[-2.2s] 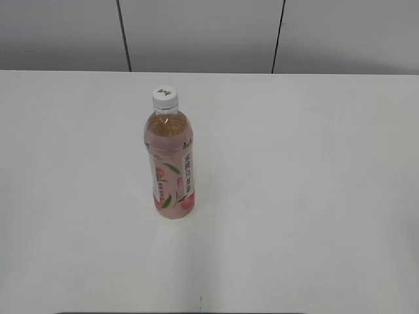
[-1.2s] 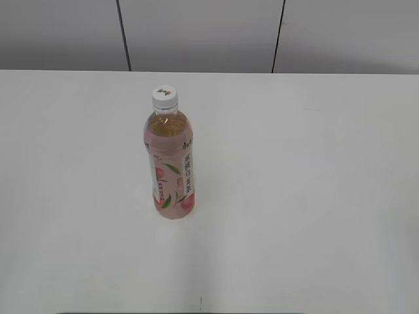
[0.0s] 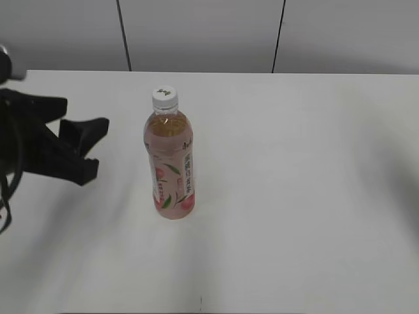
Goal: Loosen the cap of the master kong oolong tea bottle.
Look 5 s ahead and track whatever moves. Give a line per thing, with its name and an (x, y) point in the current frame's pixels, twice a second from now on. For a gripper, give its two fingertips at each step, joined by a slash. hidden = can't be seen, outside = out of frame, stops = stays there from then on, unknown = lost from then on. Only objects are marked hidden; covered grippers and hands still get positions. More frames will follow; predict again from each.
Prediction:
pink oolong tea bottle: (170, 158) (170, 158) (170, 158) (170, 158) (170, 158) (169, 158) (168, 163) (167, 168) (168, 162) (170, 156) (170, 157)
white bottle cap: (165, 96) (165, 96) (165, 96) (165, 96) (165, 96) (167, 97) (174, 102) (182, 107) (188, 105) (193, 101) (194, 103)
robot's left gripper: (69, 106)/(98, 119) (109, 150)/(138, 169) (135, 179)/(164, 201) (152, 158)/(181, 179) (167, 140)/(196, 160) (175, 143)/(194, 156) (182, 149)/(200, 165) (173, 151)/(190, 169) (177, 141)/(193, 161) stops
robot's right gripper: outside (377, 61)/(408, 54) (338, 64)/(367, 54) (333, 56)/(361, 47) (298, 63)/(326, 51) (245, 62)/(271, 58) (229, 53)/(258, 59) (202, 67)/(233, 74) (191, 82)/(223, 91) (185, 91)/(216, 103) (178, 95)/(207, 107)

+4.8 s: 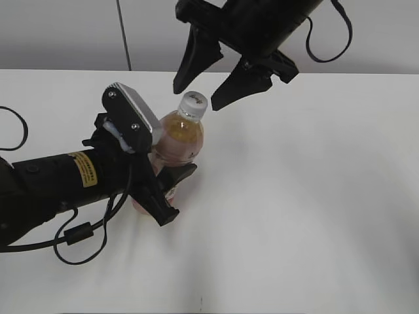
robot's right gripper: (180, 89)/(211, 103) (178, 95)/(206, 107) (184, 101)/(204, 110) (188, 104)/(207, 111) (189, 107)/(207, 110) (191, 108)/(201, 101) (192, 103)/(187, 86) (198, 106)/(182, 89) (199, 106)/(180, 99) (202, 106)/(183, 101) (210, 101)/(191, 98)

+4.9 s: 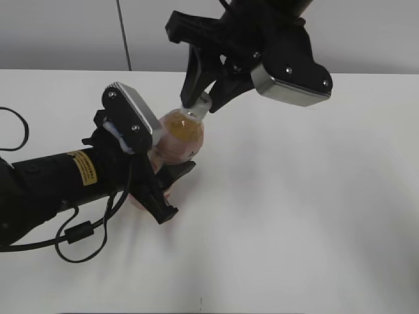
pink oolong tea bottle: (168, 154) (168, 154) (167, 153) (169, 154) (171, 153) (171, 153) (166, 119) (164, 108) (168, 134) (172, 152) (173, 153)
white bottle cap: (200, 103) (201, 103) (197, 101) (199, 103) (202, 104) (268, 223) (281, 247) stops
robot's left gripper: (176, 138)/(192, 159) (176, 139)/(192, 159) (175, 137)/(191, 158) (178, 137)/(193, 158) (179, 137)/(194, 158) (179, 136)/(194, 158) (171, 100)/(191, 117) (167, 88)/(189, 99) (173, 121)/(193, 132) (176, 135)/(195, 147) (177, 136)/(197, 148)
robot's right gripper: (209, 101)/(190, 98) (211, 102)/(192, 99) (203, 101)/(184, 97) (204, 107)/(173, 98) (231, 111)/(190, 87) (210, 88)/(176, 47) outside (262, 45)/(287, 31) (273, 80)/(298, 69) stops

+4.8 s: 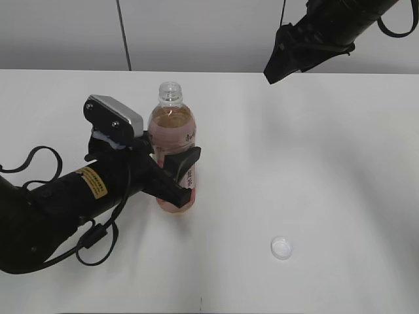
robot's left gripper: (177, 136)/(197, 148) (177, 127)/(200, 141) (165, 141)/(189, 157) (117, 142)/(145, 156) (90, 125)/(120, 139) outside outside stops
robot's right gripper: (273, 80)/(298, 69) (273, 80)/(298, 69) (273, 80)/(298, 69) (275, 86)/(302, 76) (296, 96)/(327, 88) (334, 137)/(371, 129) (416, 191)/outside outside outside stops

